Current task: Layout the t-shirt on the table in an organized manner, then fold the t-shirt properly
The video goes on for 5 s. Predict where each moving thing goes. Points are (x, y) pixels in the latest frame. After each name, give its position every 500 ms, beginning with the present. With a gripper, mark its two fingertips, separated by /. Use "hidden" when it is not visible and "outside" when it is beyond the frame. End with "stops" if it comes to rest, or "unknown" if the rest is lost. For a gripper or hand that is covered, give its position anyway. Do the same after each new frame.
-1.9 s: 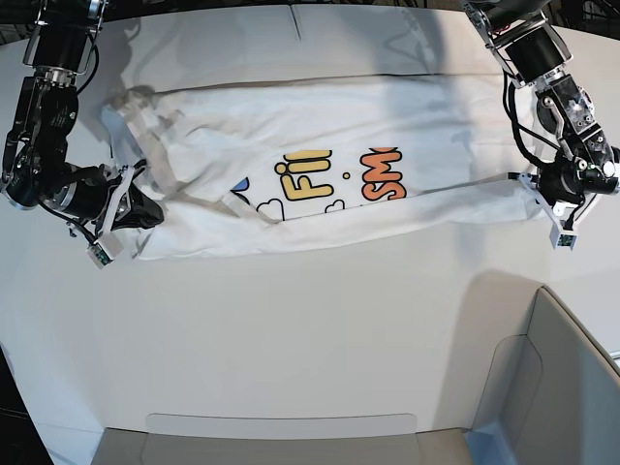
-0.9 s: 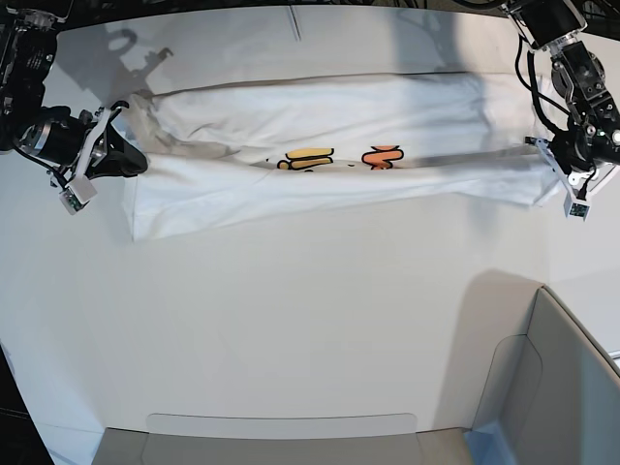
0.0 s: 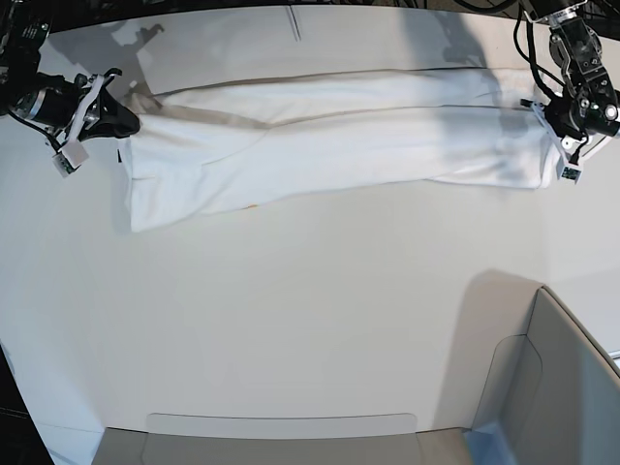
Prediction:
white printed t-shirt: (325, 140) (325, 140) (325, 139) (325, 139) (325, 139) (325, 139) (325, 139) (326, 138) (339, 139) (355, 147) (370, 154)
robot's left gripper: (557, 123)/(556, 123) (546, 110)/(544, 110) (555, 117)/(537, 111) (589, 121)/(569, 119) (576, 159)/(556, 159) (568, 151)/(550, 151) (568, 137)/(550, 137) (543, 129)/(525, 127) (554, 118)/(538, 118) (521, 122)/(511, 121) (542, 154)/(540, 154)
robot's right gripper: (133, 133)/(133, 133) (140, 112)/(139, 113) (149, 110)/(143, 115) (149, 114)/(142, 119) (162, 111)/(155, 116) (162, 111)/(155, 116) (164, 107)/(157, 113) (170, 105)/(163, 111) (169, 106)/(162, 112) (169, 109)/(162, 115) (169, 114)/(162, 120)

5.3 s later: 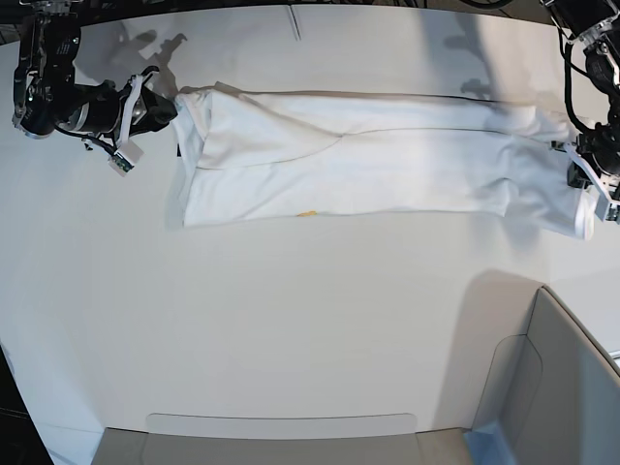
white printed t-shirt: (380, 159) (361, 158) (343, 156) (333, 156) (329, 155) (327, 155) (327, 155) (327, 155) (327, 154) (311, 151) (299, 148)
robot's left gripper: (577, 177)/(574, 176) (514, 181)/(511, 180) (446, 156)/(443, 155) (412, 176)/(409, 175) (391, 168)/(388, 167) (388, 159)/(381, 156) (366, 190)/(350, 184) (469, 193)/(467, 193) (410, 150)/(410, 150) (340, 135)/(339, 135) (345, 147)/(344, 147)
robot's right gripper: (170, 118)/(163, 124) (170, 118)/(163, 123) (181, 115)/(174, 121) (186, 113)/(179, 119) (185, 112)/(179, 119) (185, 115)/(179, 121) (184, 115)/(178, 121) (184, 115)/(178, 121) (184, 121)/(178, 127) (185, 121)/(178, 127) (183, 135)/(176, 141)

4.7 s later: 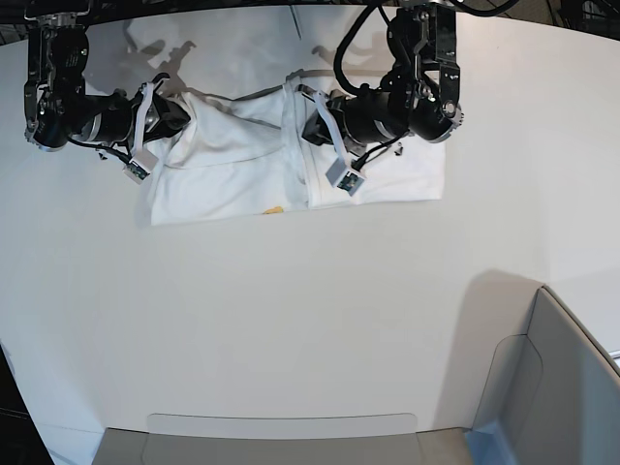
white printed t-shirt: (300, 148) (299, 148) (297, 148) (298, 148) (302, 148) (306, 148) (307, 148) (285, 158) (245, 162) (258, 160) (274, 162)
robot's left gripper: (309, 133)/(309, 133) (375, 152)/(374, 152) (420, 153)/(419, 153) (421, 148)/(421, 148) (421, 149)/(420, 149) (421, 148)/(420, 148) (421, 143)/(420, 143) (421, 144)/(420, 143) (420, 133)/(420, 133) (457, 135)/(456, 135) (456, 127)/(455, 127)
robot's right gripper: (184, 123)/(177, 129) (183, 144)/(177, 151) (161, 160)/(151, 166) (135, 158)/(126, 160) (181, 167)/(171, 168) (212, 171)/(201, 176) (221, 167)/(219, 167) (161, 210)/(159, 211) (106, 205)/(105, 205) (172, 211)/(171, 213) (249, 196)/(248, 198)

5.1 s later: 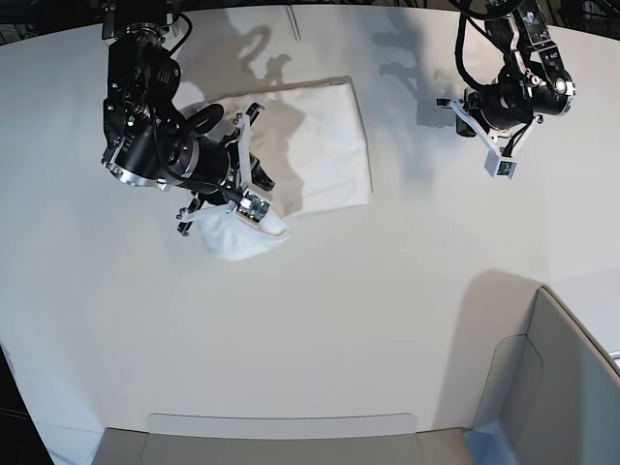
white printed t-shirt: (277, 163) (289, 160) (290, 158) (290, 157) (290, 157) (298, 148) (307, 145) (320, 142) (322, 142) (324, 141) (327, 141)
robot's left gripper: (456, 127)/(455, 127) (450, 124)/(449, 124) (482, 118)/(481, 118) (481, 118)/(481, 118) (479, 154)/(478, 154) (430, 177)/(429, 177) (381, 211)/(380, 211) (397, 201)/(396, 201) (405, 214)/(404, 213) (422, 214)/(421, 214) (429, 212)/(428, 212)
robot's right gripper: (262, 190)/(260, 192) (323, 186)/(322, 188) (335, 148)/(335, 150) (376, 125)/(372, 145) (276, 232)/(275, 233) (244, 183)/(244, 183) (256, 184)/(256, 184) (274, 194)/(274, 194) (274, 200)/(274, 201) (298, 204)/(297, 204) (311, 170)/(310, 170)

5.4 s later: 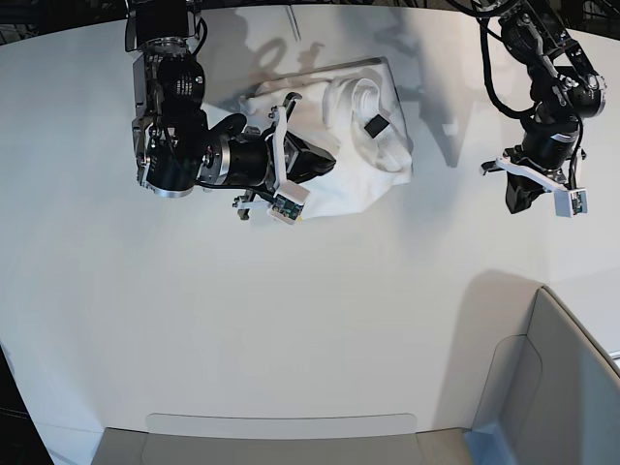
white printed t-shirt: (328, 140) (331, 146) (333, 150) (333, 150) (333, 149) (333, 149) (333, 149) (339, 155) (348, 165) (356, 173) (356, 173)
robot's left gripper: (500, 210)/(499, 210) (500, 190)/(499, 190) (498, 191)/(498, 191) (497, 189)/(496, 189) (492, 180)/(491, 180) (394, 179)/(393, 179) (351, 158)/(351, 158) (336, 96)/(335, 96) (394, 145)/(393, 144) (414, 223)/(413, 222) (390, 161)/(389, 160)
robot's right gripper: (325, 166)/(325, 166) (342, 104)/(341, 105) (336, 109)/(336, 109) (354, 170)/(354, 170) (361, 158)/(361, 158) (328, 221)/(328, 222) (264, 188)/(264, 188) (256, 181)/(256, 182) (257, 181)/(257, 182) (256, 181)/(256, 181) (251, 176)/(251, 176)

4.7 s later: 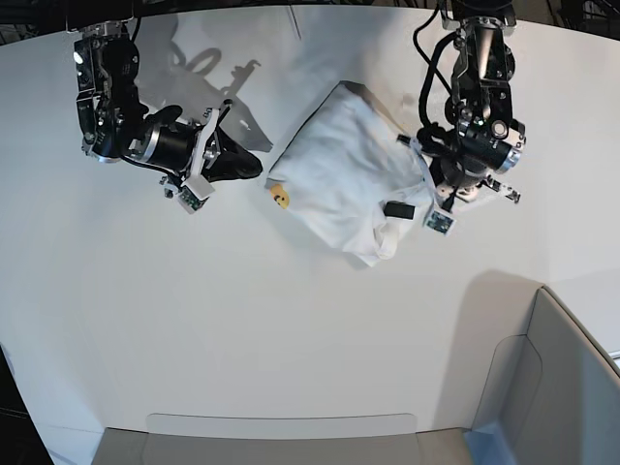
white printed t-shirt: (356, 173) (356, 173) (356, 175) (339, 207) (336, 213) (341, 213) (369, 212) (405, 215) (425, 214) stops
robot's left gripper: (437, 194)/(436, 194) (379, 166)/(378, 165) (392, 150)/(391, 149) (381, 205)/(381, 205) (408, 279)/(408, 279) (484, 199)/(483, 198) (486, 184)/(486, 184) (518, 172)/(517, 172) (519, 161)/(518, 161) (532, 175)/(531, 175) (538, 146)/(537, 146)
robot's right gripper: (253, 177)/(253, 178) (253, 178)/(253, 178) (252, 176)/(252, 176) (254, 166)/(254, 166) (261, 177)/(261, 177) (249, 257)/(249, 257) (327, 196)/(327, 196) (376, 220)/(376, 220) (399, 229)/(399, 229) (340, 208)/(340, 208) (235, 153)/(235, 153)

